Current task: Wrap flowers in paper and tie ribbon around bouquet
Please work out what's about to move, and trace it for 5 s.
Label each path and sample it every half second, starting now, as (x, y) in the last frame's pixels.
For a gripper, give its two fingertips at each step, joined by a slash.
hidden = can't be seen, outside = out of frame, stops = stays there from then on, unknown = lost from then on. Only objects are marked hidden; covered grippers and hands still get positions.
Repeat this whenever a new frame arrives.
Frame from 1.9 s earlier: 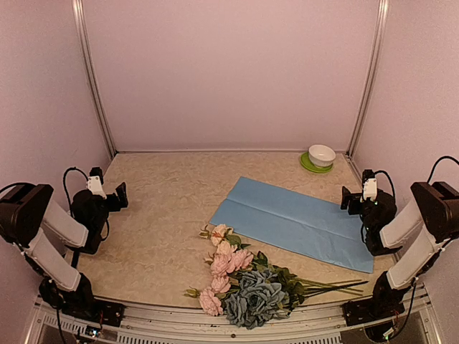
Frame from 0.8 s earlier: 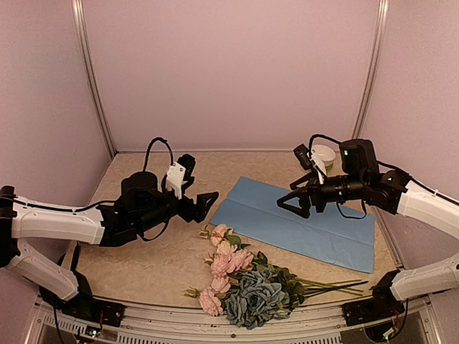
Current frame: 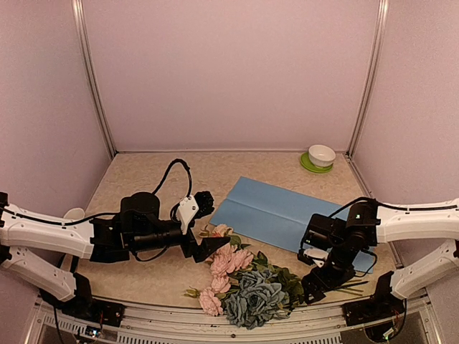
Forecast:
blue wrapping paper: (296, 221) (296, 221) (301, 220) (306, 219) (307, 219) (307, 219) (307, 219) (301, 221) (283, 229) (273, 234) (267, 237)
blue flower bunch: (270, 294) (267, 292) (229, 248) (190, 203) (173, 188) (168, 186) stops
pink flower stem: (255, 269) (251, 267) (225, 234) (198, 201) (197, 180) (208, 177) stops
peach flower stem: (244, 252) (241, 250) (214, 226) (187, 201) (181, 199) stops
pink flower stem: (237, 294) (233, 293) (198, 254) (162, 214) (151, 208) stops
robot's left gripper: (214, 210)/(229, 239) (213, 209)/(229, 239) (202, 195)/(220, 224) (163, 170)/(194, 181) (150, 168)/(180, 172) (172, 184)/(200, 195) (254, 206)/(271, 220) (261, 225)/(276, 238) (233, 209)/(250, 218) (223, 198)/(242, 212) (237, 224)/(253, 241)
robot's right gripper: (306, 302)/(330, 287) (296, 299)/(318, 280) (279, 290)/(282, 286) (205, 240)/(205, 239) (175, 206)/(183, 207) (232, 170)/(254, 167) (326, 191)/(347, 195) (322, 197)/(339, 200) (298, 218)/(311, 219) (292, 218)/(298, 223) (288, 228)/(294, 234)

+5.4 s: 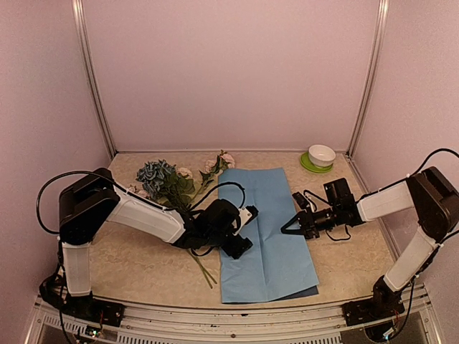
blue wrapping paper: (263, 239) (274, 232) (280, 231) (269, 230) (252, 225) (250, 226) (261, 227) (273, 225) (276, 229) stops
robot's left gripper: (235, 229)/(251, 246) (247, 213)/(267, 245) (241, 219)/(259, 250) (231, 209)/(232, 209) (190, 209)/(190, 209) (182, 217)/(182, 217) (194, 220)/(195, 220) (205, 225)/(211, 223) (184, 218)/(203, 213) (197, 199)/(213, 200) (151, 187)/(172, 179)
robot's right gripper: (282, 230)/(284, 233) (282, 195)/(282, 195) (276, 179)/(276, 179) (275, 171)/(283, 177) (305, 168)/(318, 173) (317, 201)/(340, 203) (323, 209)/(346, 209) (343, 207)/(365, 210) (352, 198)/(375, 200) (285, 206)/(304, 201) (285, 220)/(305, 214)

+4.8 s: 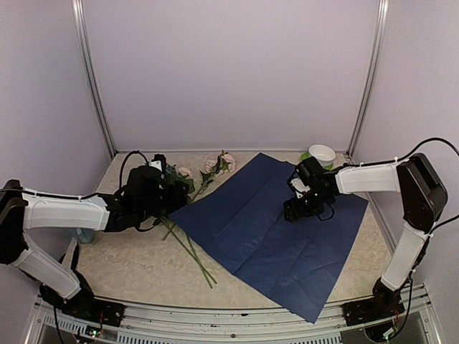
blue flower bunch: (167, 186) (169, 186) (170, 182) (162, 138) (160, 101) (196, 107) (272, 139) (267, 157) (262, 174) (260, 179) (260, 179)
pink flower stem: (211, 178) (211, 178) (211, 178) (211, 178) (211, 178) (211, 178) (211, 178) (211, 178) (211, 178) (204, 160) (194, 135)
robot's left gripper: (169, 189)/(187, 186) (156, 180)/(173, 173) (164, 175)/(164, 175) (141, 112)/(141, 112) (164, 101)/(164, 101) (177, 108)/(190, 108) (159, 146)/(190, 144) (154, 170)/(182, 167) (188, 172)/(203, 173) (200, 185)/(210, 188) (200, 190)/(201, 191)
robot's right gripper: (285, 218)/(304, 213) (287, 224)/(306, 218) (288, 223)/(307, 217) (275, 210)/(294, 203) (209, 175)/(220, 157) (212, 173)/(213, 172) (278, 186)/(279, 186) (284, 207)/(287, 207) (282, 194)/(295, 193) (284, 199)/(298, 197) (284, 200)/(297, 199)

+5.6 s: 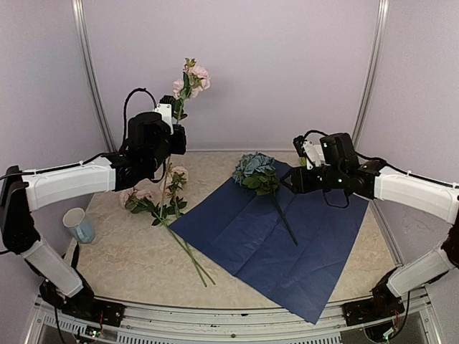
pink flower stem: (184, 107) (249, 109) (266, 117) (293, 116) (289, 152) (287, 176) (290, 183) stops
peach flower stem: (178, 198) (178, 198) (178, 198) (178, 198) (178, 198) (178, 198) (178, 198) (173, 179) (163, 130) (179, 118) (190, 116)
robot's left gripper: (177, 128)/(179, 128) (236, 151)/(237, 151) (263, 166)/(264, 166) (237, 163)/(261, 177) (200, 171)/(228, 177) (170, 182)/(192, 181) (173, 187)/(184, 185) (174, 189)/(175, 189) (158, 114)/(159, 114) (178, 108)/(179, 108) (191, 113)/(192, 113)
robot's right gripper: (280, 181)/(293, 178) (262, 141)/(271, 129) (248, 137)/(251, 134) (289, 130)/(290, 130) (292, 176)/(293, 176) (282, 175)/(293, 173) (291, 171)/(303, 169) (290, 173)/(302, 171) (276, 159)/(287, 155) (201, 183)/(210, 160) (197, 180)/(200, 175)

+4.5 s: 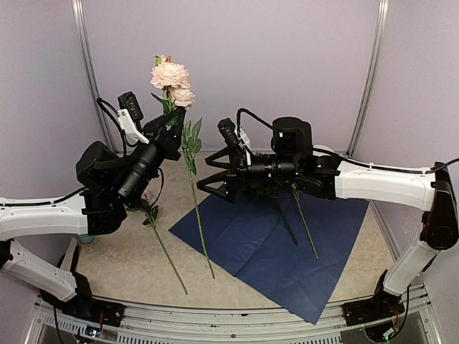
peach flower stem: (180, 117) (191, 116) (215, 137) (247, 177) (246, 196) stops
pink flower stem: (145, 211) (145, 211) (145, 211) (145, 211) (151, 201) (166, 173) (182, 146) (201, 134) (226, 154) (252, 174) (253, 188)
robot's left gripper: (180, 109)/(181, 108) (191, 113)/(192, 113) (175, 146)/(202, 136) (149, 209)/(171, 199) (144, 221)/(161, 209) (151, 207)/(151, 207) (178, 146)/(179, 146) (213, 151)/(214, 151) (208, 156)/(231, 157) (203, 179)/(233, 181) (200, 183)/(230, 186)
robot's right gripper: (199, 184)/(207, 161) (197, 179)/(199, 175) (239, 168)/(239, 168) (274, 203)/(275, 202) (266, 203)/(276, 195) (264, 196)/(275, 188) (222, 200)/(238, 178) (207, 199)/(210, 186) (238, 177)/(238, 176) (273, 204)/(274, 203) (275, 202)/(280, 199)

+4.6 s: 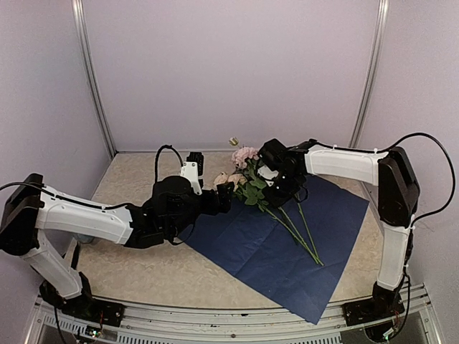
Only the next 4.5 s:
blue wrapping paper: (277, 229) (277, 229) (277, 229) (277, 229) (276, 230) (275, 231) (258, 234) (252, 234) stops
blue flower bunch: (260, 179) (260, 179) (260, 179) (260, 179) (260, 179) (260, 179) (252, 181) stops
pink flower stem: (290, 183) (290, 183) (290, 183) (290, 183) (290, 184) (290, 184) (281, 188) (278, 190) stops
peach flower stem: (246, 196) (246, 196) (246, 196) (246, 196) (245, 197) (245, 197) (234, 198) (230, 198) stops
pink flower stem: (260, 180) (250, 192) (241, 204) (233, 214) (233, 215) (232, 215) (214, 212) (209, 211) (209, 211) (213, 210)
robot's left gripper: (203, 182)/(233, 184) (199, 184)/(229, 186) (199, 203)/(224, 206) (197, 220)/(219, 225) (187, 219)/(213, 225) (171, 219)/(198, 223) (155, 210)/(180, 211) (150, 198)/(176, 202) (168, 189)/(189, 193) (194, 216)/(210, 220)
robot's right gripper: (274, 203)/(275, 203) (273, 201)/(284, 196) (280, 195)/(296, 189) (328, 194)/(343, 195) (342, 189)/(363, 192) (339, 194)/(356, 196) (318, 202)/(334, 204) (317, 196)/(335, 196) (310, 202)/(324, 198) (285, 220)/(293, 218)

